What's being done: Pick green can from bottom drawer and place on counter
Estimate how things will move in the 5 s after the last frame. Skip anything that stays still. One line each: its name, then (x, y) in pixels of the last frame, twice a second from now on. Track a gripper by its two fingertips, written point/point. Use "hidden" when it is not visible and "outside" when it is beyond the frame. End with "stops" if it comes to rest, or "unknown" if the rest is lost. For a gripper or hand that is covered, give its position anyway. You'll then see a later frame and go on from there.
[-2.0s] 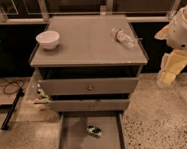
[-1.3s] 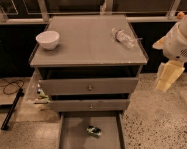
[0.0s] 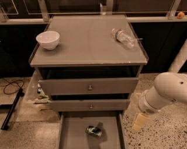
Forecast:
robot gripper: (134, 131)/(135, 94) (131, 133)/(133, 98) (125, 137)/(130, 105) (120, 141)/(126, 112) (117, 142)/(122, 113) (114, 143)/(118, 115) (112, 143)/(116, 115) (111, 144)/(115, 116) (110, 144)/(113, 116) (107, 144)/(111, 117) (105, 143)/(109, 117)

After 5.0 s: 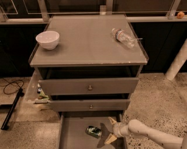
robot gripper: (105, 143)/(109, 117) (102, 143)/(105, 118) (99, 143)/(102, 118) (98, 143)/(101, 119) (97, 144)/(102, 120) (96, 144)/(101, 122) (95, 145)/(101, 123) (94, 141)/(99, 125) (95, 138)/(99, 127) (95, 138)/(99, 127) (97, 139)/(101, 128)

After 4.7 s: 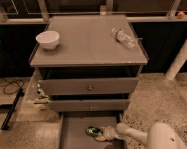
green can: (94, 132) (97, 133) (101, 133) (106, 131) (112, 125) (118, 118) (119, 116) (123, 109) (125, 100) (123, 87) (116, 70)
robot gripper: (95, 139)/(99, 128) (98, 139)/(101, 128) (102, 140)/(105, 128) (107, 139)/(110, 126) (115, 133)/(117, 119) (121, 127)/(122, 112) (123, 125)/(124, 109) (128, 119)/(128, 102) (130, 111)/(130, 92) (128, 98)/(128, 79) (120, 82)/(122, 61)

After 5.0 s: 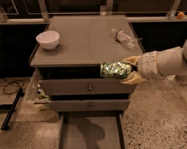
green can: (116, 70) (113, 60) (110, 50) (108, 41) (108, 36) (102, 38) (101, 39) stops
robot gripper: (120, 82)/(122, 61) (118, 71)/(119, 51) (115, 61)/(116, 41) (112, 52)/(115, 33) (111, 47)/(115, 29) (104, 47)/(110, 32) (102, 48)/(109, 33) (102, 48)/(109, 34) (102, 48)/(108, 34) (101, 47)/(107, 34) (100, 50)/(108, 32)

